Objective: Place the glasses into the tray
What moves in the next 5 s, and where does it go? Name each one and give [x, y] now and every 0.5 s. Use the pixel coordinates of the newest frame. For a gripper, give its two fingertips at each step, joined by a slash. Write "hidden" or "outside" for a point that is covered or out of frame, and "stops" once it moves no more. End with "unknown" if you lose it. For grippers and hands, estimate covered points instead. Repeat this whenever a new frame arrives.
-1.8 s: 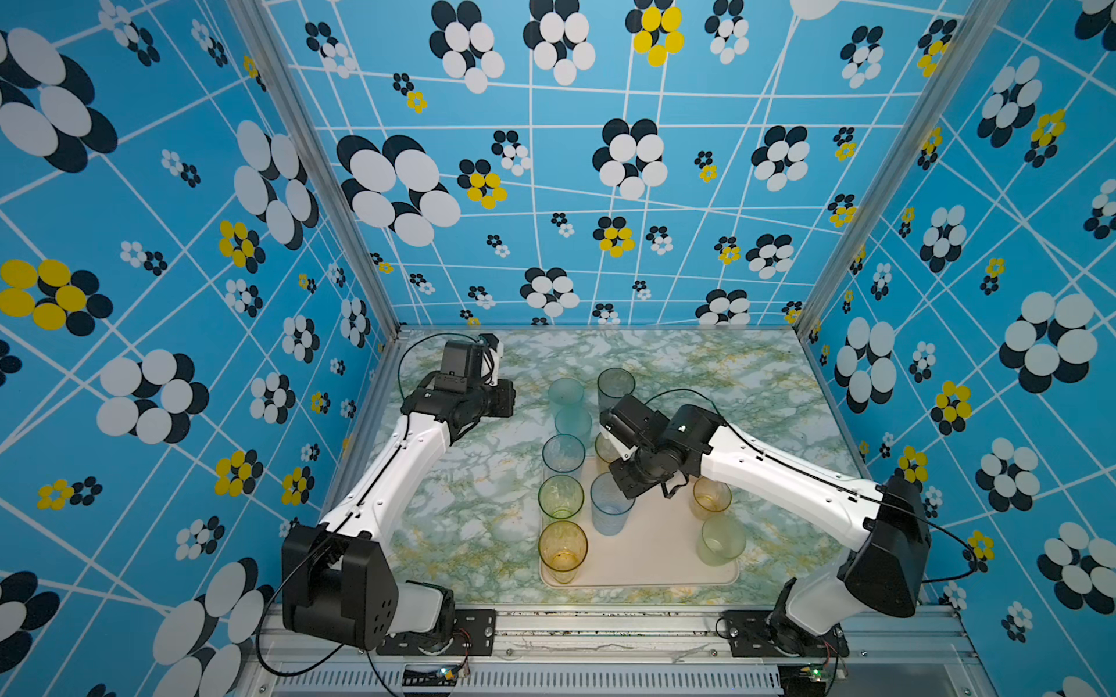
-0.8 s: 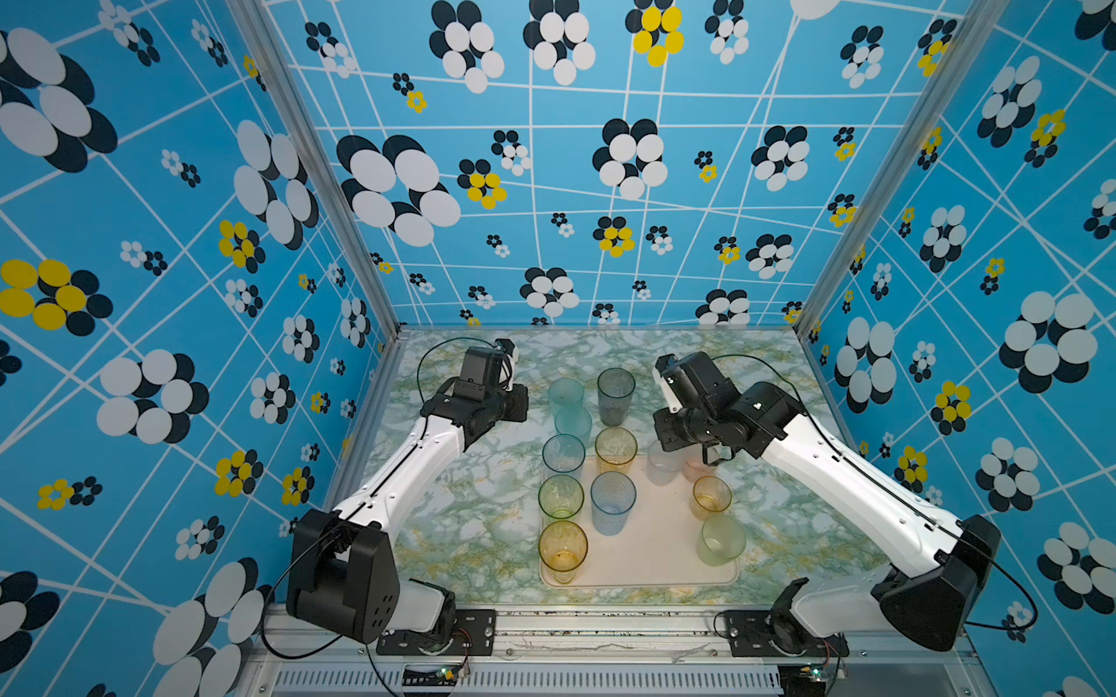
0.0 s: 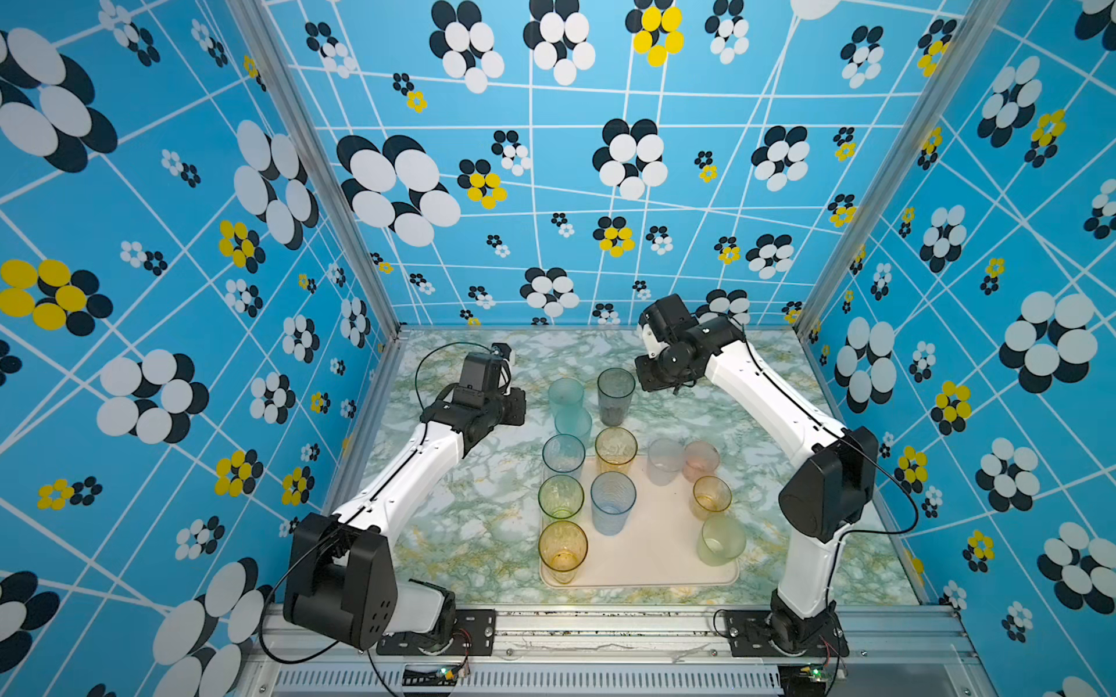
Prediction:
dark grey glass: [616, 396] [616, 396] [616, 396] [616, 396] [616, 396] [632, 393] [671, 384] [695, 462] [663, 525] [627, 544] [614, 545]
robot's right gripper: [642, 381]/[653, 379] [632, 378]/[641, 375] [631, 383]/[641, 380] [630, 381]/[636, 380] [632, 383]/[633, 382] [645, 384]/[647, 384] [701, 367]/[703, 367] [719, 450]/[721, 450] [680, 510]/[682, 509] [634, 527]/[635, 526] [626, 526]/[627, 525]

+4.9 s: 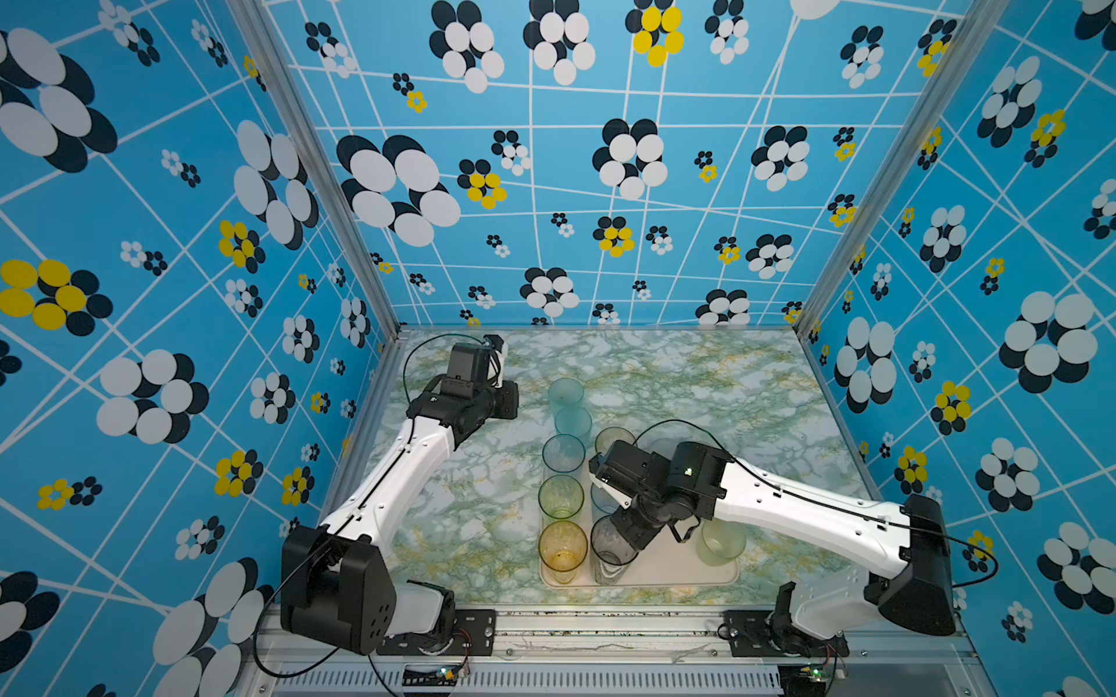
robot's left gripper: [506, 393]/[517, 394] [506, 393]/[517, 394] [506, 393]/[517, 394] [506, 393]/[517, 394] [506, 393]/[517, 394] [506, 393]/[517, 394] [513, 376]/[524, 377] [537, 380]/[549, 382] [545, 382]/[556, 384] [552, 384]/[559, 386] [555, 386]/[557, 387]
robot's right gripper: [627, 528]/[628, 527] [629, 528]/[630, 528] [626, 530]/[627, 529] [627, 530]/[627, 529] [624, 532]/[631, 526] [632, 530]/[641, 522] [681, 451]/[700, 443] [680, 424]/[700, 418] stops

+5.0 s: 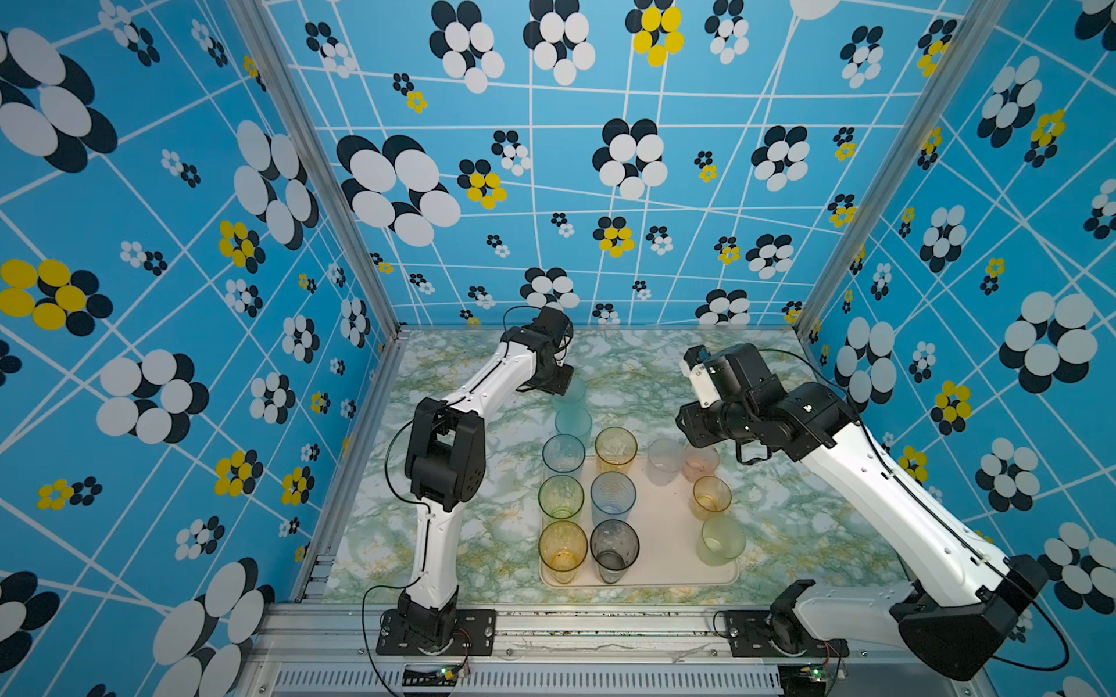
frosted teal glass: [570, 404] [568, 397] [589, 369] [652, 429] [671, 491] [668, 509] [665, 502] stops
robot's left gripper: [555, 386]/[557, 387] [551, 380]/[553, 381] [552, 334]/[554, 335] [645, 402]/[646, 404] [669, 466]/[670, 468] [667, 486]/[668, 488] [663, 480]/[663, 482] [660, 477]/[660, 478] [658, 475]/[659, 477] stops
robot's right gripper: [678, 422]/[697, 416] [683, 426]/[702, 420] [707, 417]/[728, 414] [739, 398]/[760, 401] [737, 396]/[758, 399] [732, 400]/[752, 404] stops

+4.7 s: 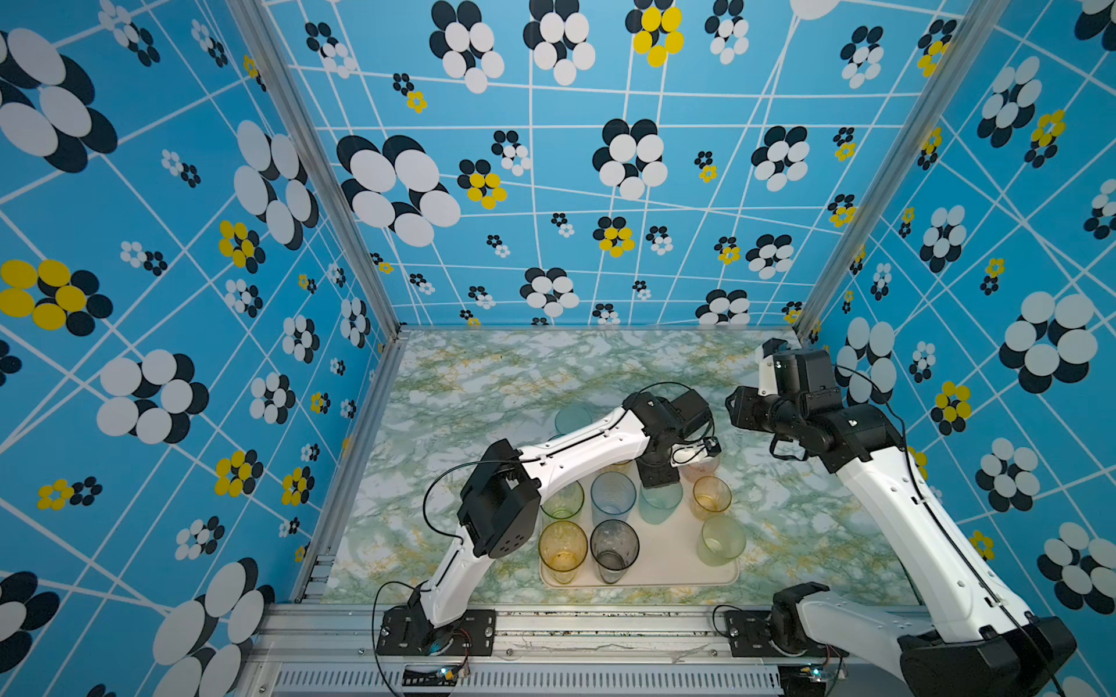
robot's left gripper: [656, 469]/[658, 478] [654, 470]/[657, 479] [655, 469]/[658, 478] [655, 470]/[658, 479] [628, 403]/[634, 411] [546, 382]/[553, 385] [551, 399]/[559, 402] [555, 400]/[565, 404] [559, 400]/[568, 404] [561, 392]/[570, 396] [561, 405]/[571, 410]

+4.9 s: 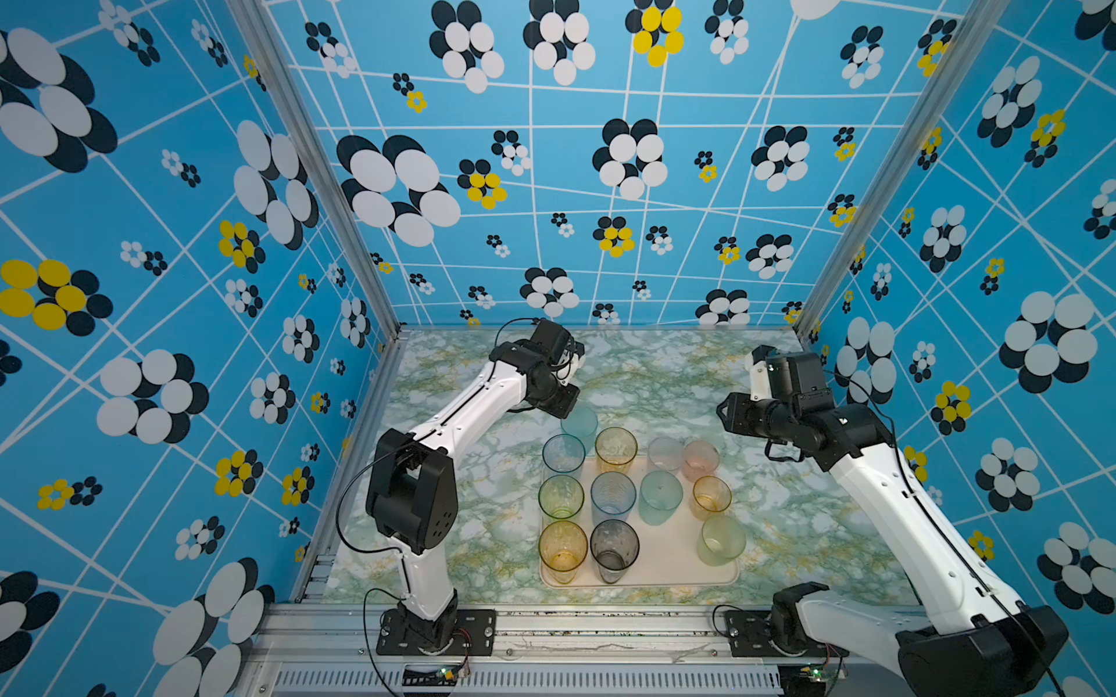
frosted teal glass: [579, 429] [579, 429] [579, 429] [577, 427] [571, 416] [563, 384] [606, 429] [656, 509] [666, 559] stops
robot's left gripper: [561, 405]/[571, 409] [559, 413]/[569, 418] [561, 414]/[569, 418] [563, 414]/[566, 415] [559, 406]/[560, 407] [547, 372]/[549, 373] [594, 391]/[595, 393] [660, 495]/[660, 497] [670, 534]/[670, 537] stops

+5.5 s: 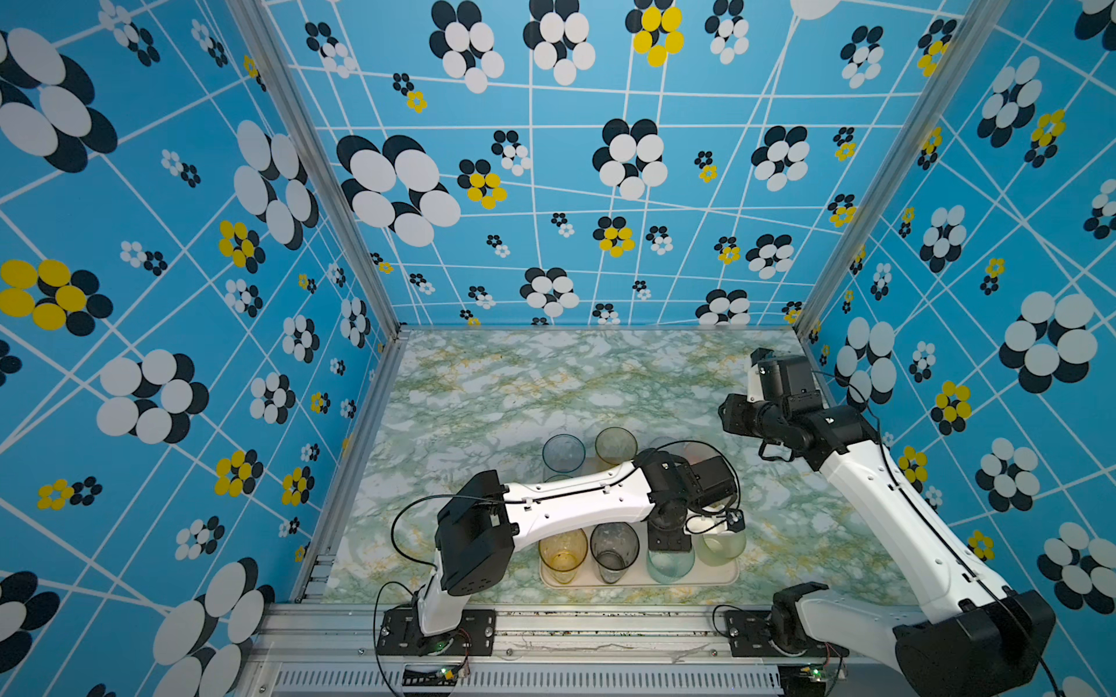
robot's left gripper: [671, 533]/[671, 535] [672, 531]/[672, 533] [673, 528]/[673, 531] [672, 520]/[673, 532] [672, 519]/[673, 531] [674, 494]/[676, 508] [599, 410]/[609, 423] [445, 399]/[470, 398] [430, 417]/[474, 410] [426, 424]/[470, 418] [448, 427]/[490, 427]

